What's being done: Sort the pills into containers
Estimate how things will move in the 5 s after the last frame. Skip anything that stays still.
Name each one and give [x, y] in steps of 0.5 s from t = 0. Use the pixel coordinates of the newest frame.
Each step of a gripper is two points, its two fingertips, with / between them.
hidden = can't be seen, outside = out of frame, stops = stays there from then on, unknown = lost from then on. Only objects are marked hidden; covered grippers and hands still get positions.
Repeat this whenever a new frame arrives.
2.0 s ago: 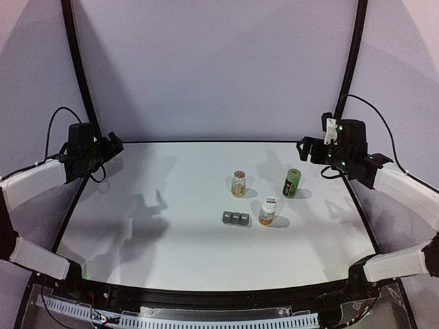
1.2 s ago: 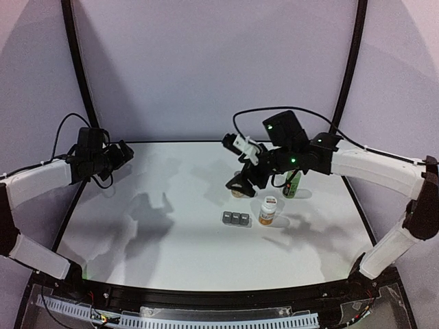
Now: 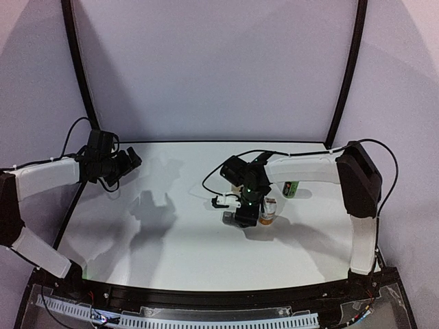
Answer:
grey three-compartment pill organizer: [236, 219] [236, 219] [235, 220] [228, 203] [220, 185] [218, 187] [216, 185] [214, 182] [213, 185] [213, 188] [213, 190]
left gripper: [142, 162]/[132, 147] [142, 163]/[132, 147] [142, 164]/[132, 148] [157, 174]/[173, 159] [193, 173]/[203, 157] [201, 181]/[210, 163] [208, 188]/[215, 172] [211, 187]/[215, 177] [211, 189]/[215, 183] [208, 192]/[214, 186] [207, 193]/[212, 187]
right gripper: [242, 228]/[245, 212] [242, 229]/[244, 215] [241, 228]/[243, 215] [233, 212]/[237, 200] [224, 194]/[229, 183] [222, 197]/[227, 186] [220, 195]/[226, 183] [218, 193]/[224, 181] [217, 196]/[224, 184] [219, 197]/[223, 188] [223, 184]/[226, 180]

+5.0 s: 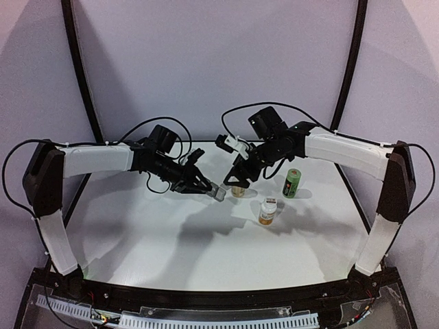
grey three-compartment pill organizer: [213, 190] [215, 188] [212, 199] [208, 213] [202, 220] stops
white pill bottle with orange label: [268, 210] [268, 210] [268, 210] [268, 210] [268, 210] [268, 210] [268, 210] [265, 203] [255, 179] [244, 179] [239, 179]
left gripper: [207, 193]/[212, 187] [208, 191]/[213, 185] [206, 202]/[212, 197] [202, 215]/[209, 210] [188, 221]/[206, 215] [178, 184]/[187, 184] [172, 175]/[180, 171] [186, 178]/[193, 174] [225, 179]/[227, 175] [239, 187]/[239, 181] [242, 191]/[235, 178]
right gripper: [224, 182]/[226, 180] [226, 180]/[228, 177] [243, 160]/[245, 158] [256, 170]/[258, 167] [265, 187]/[266, 184] [258, 200]/[272, 202] [263, 208]/[274, 205] [261, 196]/[271, 194] [255, 167]/[259, 162] [245, 164]/[248, 159] [240, 163]/[243, 159]

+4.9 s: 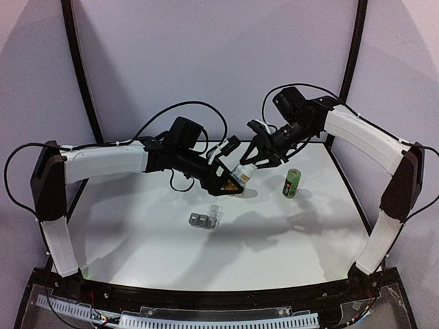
white pill bottle with orange label: [239, 179] [239, 178] [239, 175] [237, 175] [237, 175] [236, 174] [235, 174] [229, 174] [232, 176] [234, 168] [235, 158]
left gripper: [243, 191]/[235, 178] [242, 191]/[233, 178] [242, 189]/[233, 178] [242, 189]/[232, 177] [242, 188]/[232, 177] [242, 188]/[231, 176] [240, 188]/[230, 176] [233, 188]/[223, 176] [233, 192]/[225, 174] [237, 185]/[227, 167] [239, 177]/[229, 159]
right gripper: [240, 163]/[244, 159] [239, 162]/[242, 158] [248, 153]/[249, 150] [248, 161]/[250, 159] [247, 160]/[250, 158] [246, 160]/[249, 158] [245, 161]/[248, 159] [247, 141]/[250, 139] [270, 107]/[272, 105] [272, 142]/[279, 120] [265, 168]/[259, 144]

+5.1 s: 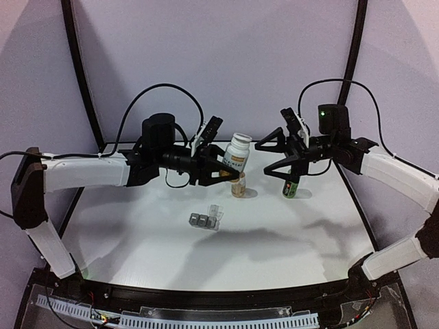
white pill bottle with orange label: [235, 157] [235, 154] [234, 154] [235, 155] [236, 155] [235, 156] [232, 161] [228, 193] [224, 206] [220, 214] [220, 220]
left gripper: [239, 175]/[229, 158] [237, 174]/[229, 152] [234, 175]/[228, 152] [235, 174]/[229, 152] [235, 175]/[229, 153] [233, 176]/[228, 154] [214, 170]/[215, 152] [169, 164]/[178, 146] [151, 174]/[163, 162] [145, 182]/[155, 171] [146, 182]/[147, 171]
right gripper: [264, 171]/[255, 147] [254, 169]/[240, 133] [247, 171]/[226, 136] [242, 174]/[224, 139] [239, 171]/[227, 143] [235, 168]/[231, 145] [226, 170]/[233, 148] [222, 201]/[230, 184] [218, 216]/[226, 199] [217, 223]/[222, 207] [219, 228]/[222, 212]

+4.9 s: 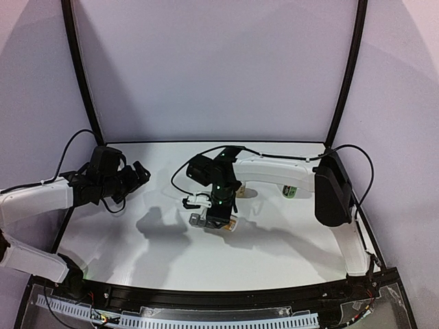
left gripper: [146, 182]/[149, 171] [144, 182]/[138, 166] [143, 182]/[132, 163] [143, 182]/[132, 163] [143, 183]/[133, 164] [144, 183]/[134, 164] [145, 184]/[136, 165] stops
right gripper: [218, 228]/[222, 212] [221, 231]/[224, 215] [219, 230]/[222, 213] [218, 229]/[221, 213] [218, 227]/[221, 211] [219, 229]/[221, 213] [219, 227]/[221, 211] [220, 229]/[222, 213] [222, 227]/[223, 212] [224, 225]/[224, 210] [227, 225]/[225, 209]

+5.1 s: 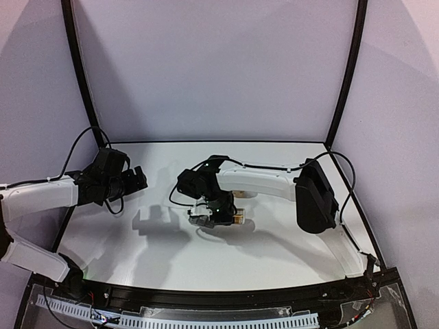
white pill bottle with orange label: [226, 216] [228, 212] [227, 209] [226, 211] [225, 210] [223, 209] [223, 209] [222, 208] [221, 208] [221, 209] [227, 215]
left gripper: [147, 186]/[139, 167] [145, 184]/[137, 164] [145, 182]/[136, 162] [144, 181]/[135, 162] [143, 180]/[134, 161] [141, 179]/[132, 160] [138, 178]/[130, 158] [135, 175]/[126, 156] [133, 175]/[124, 156] [133, 176]/[125, 156] [134, 171]/[125, 151]

